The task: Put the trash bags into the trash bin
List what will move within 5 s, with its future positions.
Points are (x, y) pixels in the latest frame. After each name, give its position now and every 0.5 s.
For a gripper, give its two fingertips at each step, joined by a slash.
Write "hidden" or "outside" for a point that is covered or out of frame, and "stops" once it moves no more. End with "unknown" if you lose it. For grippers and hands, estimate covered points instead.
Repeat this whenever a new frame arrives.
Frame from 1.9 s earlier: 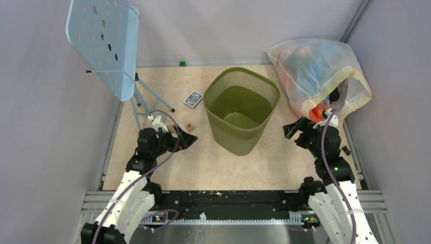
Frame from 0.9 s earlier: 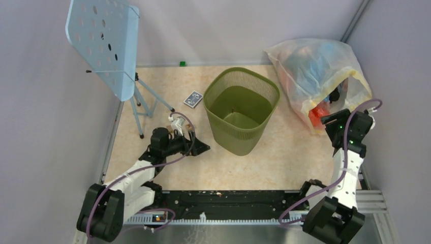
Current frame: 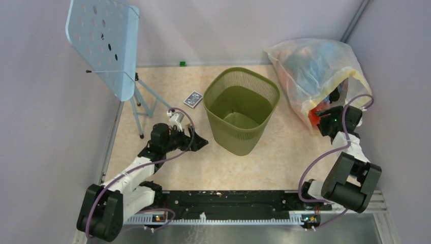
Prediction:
red plastic trash bag: (318, 115) (318, 115) (326, 111) (334, 108) (319, 103) (294, 122) (283, 135) (271, 131) (260, 116) (259, 130) (259, 141)
green mesh trash bin: (241, 110) (241, 110) (241, 110) (241, 110) (241, 110) (262, 96) (268, 87) (267, 85) (255, 74) stops
robot's left gripper: (196, 141)/(208, 141) (198, 143)/(209, 143) (203, 145)/(213, 143) (205, 154)/(214, 151) (217, 160)/(227, 158) (239, 135)/(250, 132) (238, 123)/(249, 123) (216, 140)/(229, 143) (208, 144)/(222, 148) (218, 142)/(229, 148) (227, 153)/(237, 156)
robot's right gripper: (316, 113)/(318, 124) (321, 118)/(325, 133) (320, 121)/(320, 121) (350, 102)/(350, 102) (326, 92)/(326, 92) (300, 115)/(300, 115) (287, 126)/(287, 126) (277, 112)/(277, 112) (264, 98)/(264, 98) (264, 123)/(264, 123) (272, 146)/(273, 146)

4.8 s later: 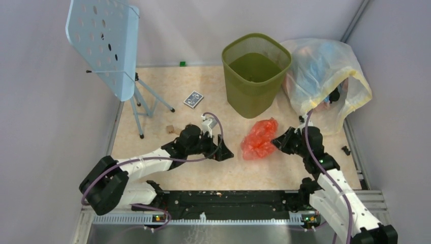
red plastic trash bag: (259, 140) (259, 143) (258, 146) (251, 145) (243, 142) (237, 141) (233, 142) (232, 140) (232, 136) (231, 132) (234, 133)
robot's left gripper: (222, 151)/(233, 155) (236, 148)/(246, 152) (245, 150)/(249, 151) (222, 147)/(222, 147) (214, 139)/(214, 139) (211, 136)/(211, 136) (207, 134)/(207, 134) (209, 129)/(209, 129) (198, 129)/(210, 130) (200, 148)/(211, 146) (206, 142)/(215, 138)
robot's right gripper: (272, 141)/(272, 141) (271, 152)/(271, 152) (270, 152)/(271, 153) (275, 150)/(276, 150) (272, 131)/(273, 131) (246, 140)/(254, 133) (235, 148)/(243, 141) (233, 142)/(233, 142) (238, 118)/(238, 118) stops

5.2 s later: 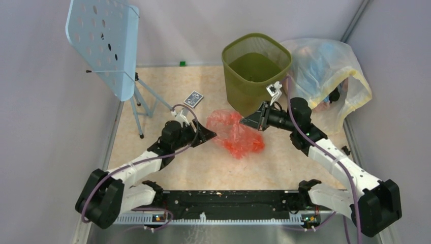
red plastic trash bag: (235, 133) (237, 131) (232, 131) (230, 132) (227, 132) (225, 133) (225, 133) (223, 125) (221, 116) (222, 72) (226, 120)
robot's left gripper: (209, 137)/(216, 134) (201, 124)/(201, 124) (201, 115)/(201, 115) (209, 118)/(209, 118) (208, 119)/(208, 119) (205, 131)/(205, 131) (205, 130)/(205, 130) (205, 131)/(205, 131) (202, 110)/(202, 110) (183, 87)/(183, 87) (194, 107)/(194, 107)
robot's right gripper: (240, 120)/(240, 120) (272, 115)/(272, 115) (267, 111)/(280, 109) (238, 132)/(249, 122) (238, 128)/(249, 127) (252, 140)/(258, 144) (243, 137)/(251, 145) (242, 138)/(246, 143) (239, 103)/(239, 103) (254, 88)/(254, 88) (256, 118)/(256, 118)

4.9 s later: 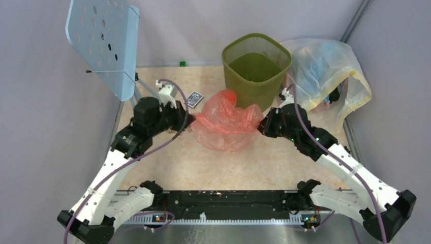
red plastic trash bag: (226, 123) (227, 96) (225, 121) (218, 137) (216, 142) stops
robot's left gripper: (195, 118)/(195, 118) (184, 90)/(184, 90) (195, 104)/(195, 104) (205, 110)/(206, 110) (214, 111)/(214, 111) (217, 112)/(217, 112) (216, 112)/(216, 112) (215, 114)/(215, 114) (215, 118)/(215, 118) (216, 119)/(216, 119) (217, 122)/(217, 122)
robot's right gripper: (256, 125)/(256, 125) (263, 107)/(263, 107) (258, 130)/(258, 130) (257, 133)/(261, 133) (239, 130)/(239, 130) (224, 140)/(224, 140) (230, 130)/(230, 130) (231, 137)/(231, 137) (216, 146)/(216, 146) (205, 150)/(205, 150) (203, 146)/(203, 146)

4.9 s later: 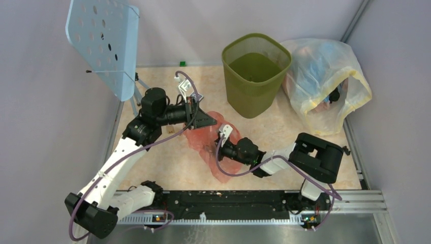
red plastic trash bag: (215, 145) (213, 142) (224, 126) (230, 135) (237, 137) (237, 133) (238, 133) (243, 133) (245, 137) (245, 141) (243, 138)
robot's left gripper: (217, 121)/(217, 121) (225, 122)/(225, 122) (224, 100)/(224, 100) (227, 108)/(227, 108) (227, 108)/(227, 108) (225, 105)/(225, 105) (224, 96)/(224, 96) (222, 102)/(222, 102) (219, 95)/(219, 95) (216, 91)/(218, 91) (214, 115)/(222, 122)
robot's right gripper: (203, 146)/(203, 146) (197, 140)/(197, 140) (208, 141)/(208, 141) (215, 129)/(215, 129) (225, 119)/(225, 119) (227, 118)/(227, 118) (226, 124)/(226, 124) (224, 117)/(226, 116) (224, 136)/(232, 130) (232, 138)/(243, 128) (220, 128)/(231, 122)

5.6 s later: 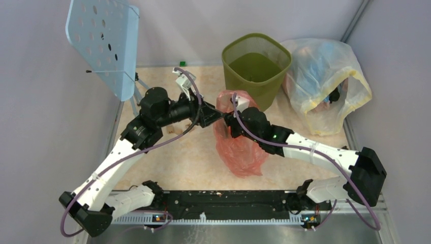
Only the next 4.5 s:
red plastic trash bag: (240, 135) (239, 135) (237, 135) (237, 135) (236, 136) (236, 124) (239, 87) (250, 64) (263, 46) (267, 36)
robot's left gripper: (216, 107)/(224, 113) (220, 101)/(220, 101) (221, 103)/(221, 103) (221, 103)/(221, 103) (220, 104)/(220, 104) (216, 93)/(216, 93) (201, 54)/(201, 54) (216, 25)/(216, 25) outside outside
robot's right gripper: (217, 127)/(228, 122) (217, 129)/(228, 123) (226, 130)/(237, 122) (244, 125)/(256, 118) (258, 127)/(266, 124) (257, 113)/(257, 113) (274, 53)/(274, 53) (298, 9)/(298, 9) outside outside

